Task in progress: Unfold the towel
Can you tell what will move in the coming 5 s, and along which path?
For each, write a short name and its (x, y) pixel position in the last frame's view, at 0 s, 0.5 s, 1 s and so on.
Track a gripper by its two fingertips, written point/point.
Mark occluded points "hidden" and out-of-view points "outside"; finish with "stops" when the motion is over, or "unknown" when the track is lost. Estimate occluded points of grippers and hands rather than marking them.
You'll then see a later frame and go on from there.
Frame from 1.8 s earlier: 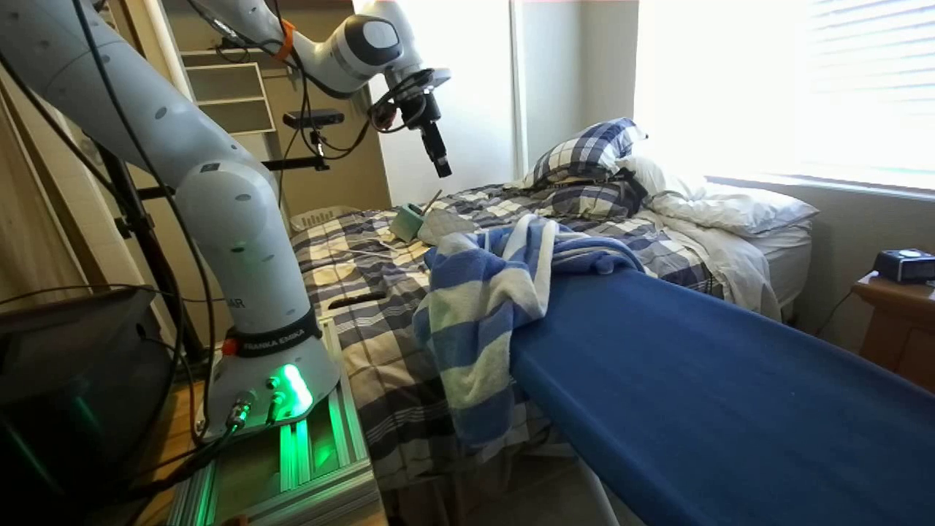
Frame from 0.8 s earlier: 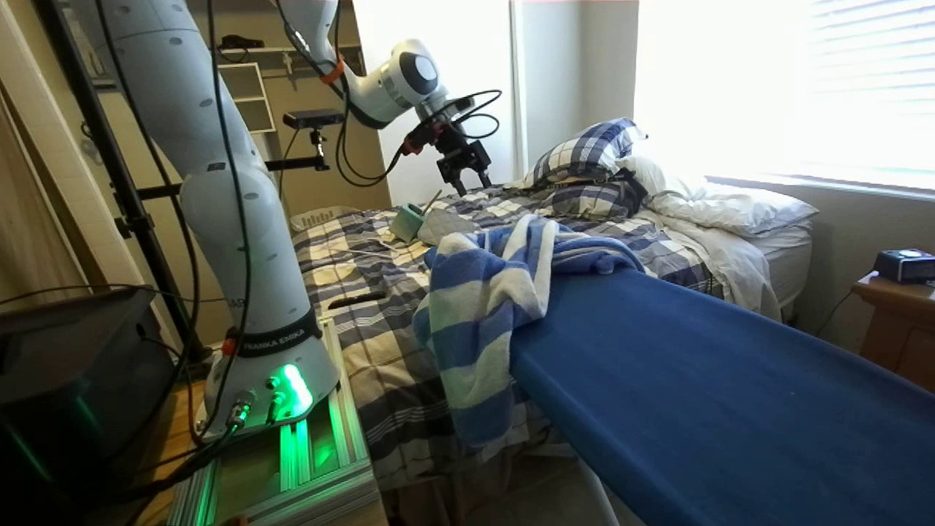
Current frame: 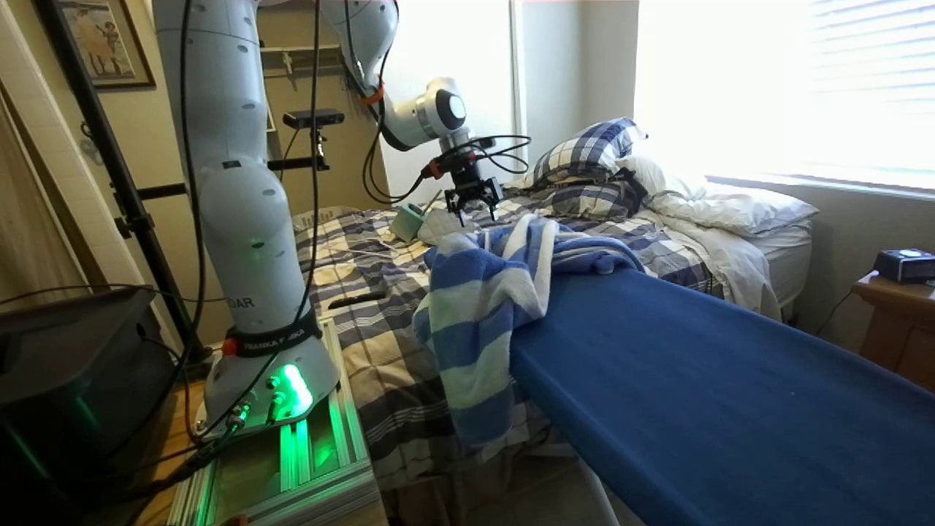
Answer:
blue and white striped towel: (504, 300) (504, 300) (504, 300) (504, 300) (504, 300) (504, 300) (504, 298) (499, 295) (490, 294) (489, 306) (494, 319)
gripper: (494, 220)/(467, 226) (488, 230)/(474, 233) (484, 230)/(482, 231) (488, 229)/(486, 229) (491, 231)/(488, 231) (495, 235)/(489, 237) (499, 221)/(497, 222) (499, 160)/(497, 162) (456, 116)/(456, 119) (430, 168)/(428, 169) (445, 206)/(443, 207)

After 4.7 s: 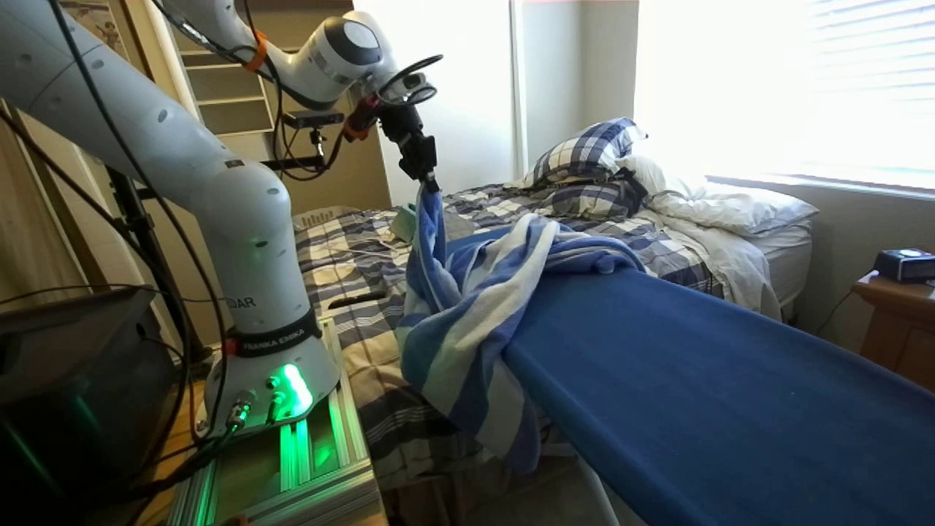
blue and white striped towel: (491, 314) (497, 322) (504, 331) (508, 336) (508, 336) (508, 336) (508, 336) (509, 335) (510, 333) (513, 322) (523, 315)
gripper: (436, 190)/(434, 192) (450, 214)/(448, 214) (486, 198)/(473, 203) (522, 179)/(504, 190) (529, 181)/(510, 188) (557, 227)/(533, 219) (553, 238)/(529, 221) (555, 246)/(544, 238) (559, 231)/(558, 230) (568, 207)/(567, 206) (587, 206)/(587, 205)

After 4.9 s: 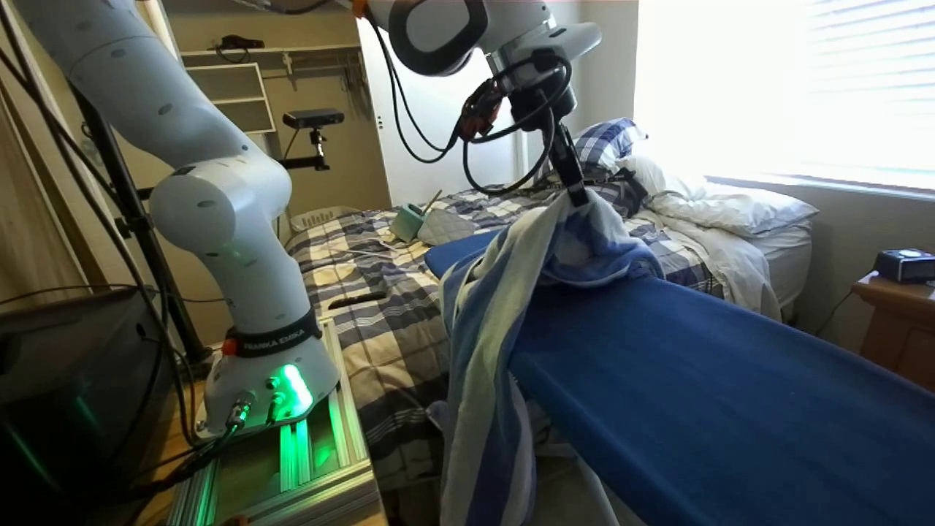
blue and white striped towel: (523, 314) (526, 321) (531, 327) (536, 333) stops
gripper: (582, 204)/(581, 203) (626, 225)/(626, 224) (651, 210)/(659, 203) (641, 162)/(647, 156) (599, 212)/(596, 201) (559, 239)/(554, 231) (560, 245)/(549, 241) (556, 256)/(543, 252) (557, 264)/(544, 259) (554, 272)/(545, 268) (561, 263)/(559, 261)

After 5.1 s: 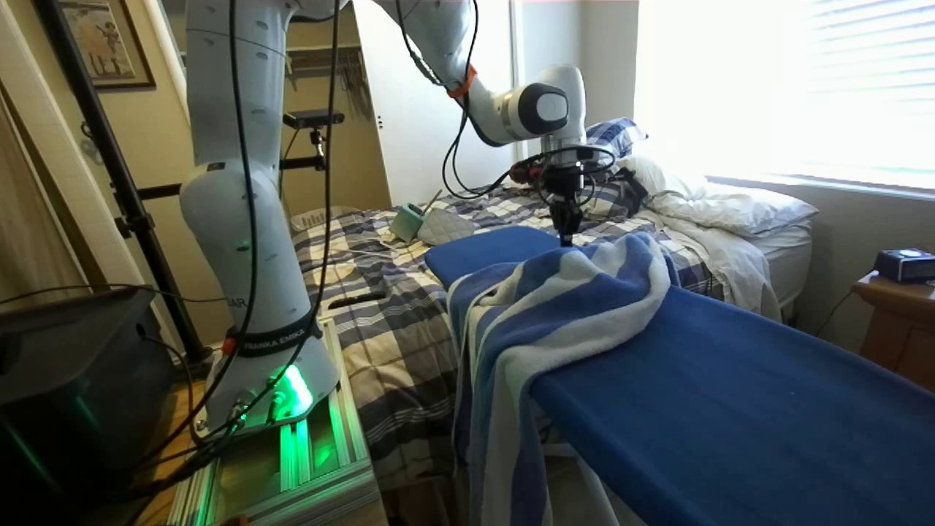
blue and white striped towel: (536, 333) (536, 333) (536, 333) (536, 333) (536, 333) (536, 333) (536, 333) (533, 330) (523, 322) (512, 316) (505, 308)
gripper: (567, 250)/(567, 250) (562, 230)/(562, 230) (559, 246)/(551, 244) (561, 257)/(547, 252) (559, 266)/(546, 261) (556, 268)/(550, 266) (557, 268)/(556, 268) (568, 236)/(567, 236) (558, 207)/(557, 207) (535, 194)/(534, 194) (519, 186)/(518, 186)

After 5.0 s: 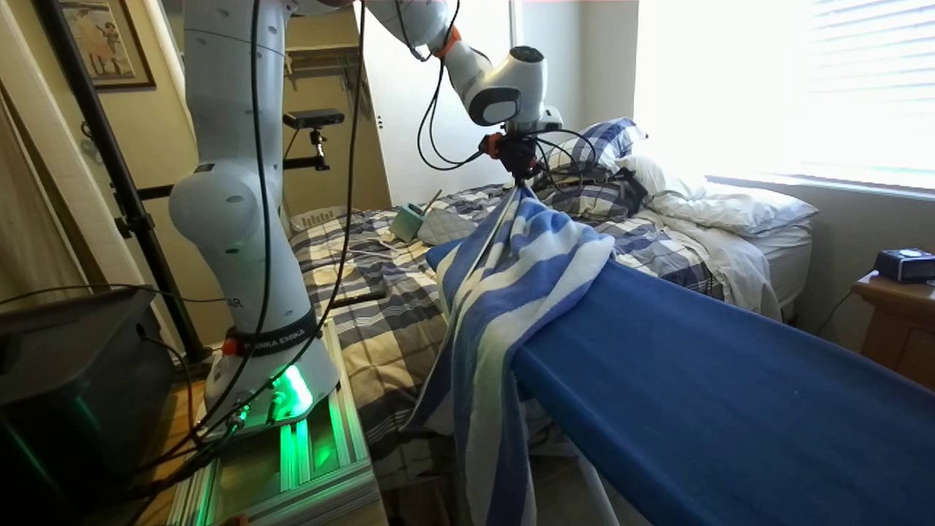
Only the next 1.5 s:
gripper: (519, 186)/(518, 186) (500, 182)/(498, 181) (509, 185)/(501, 179) (543, 199)/(520, 187)

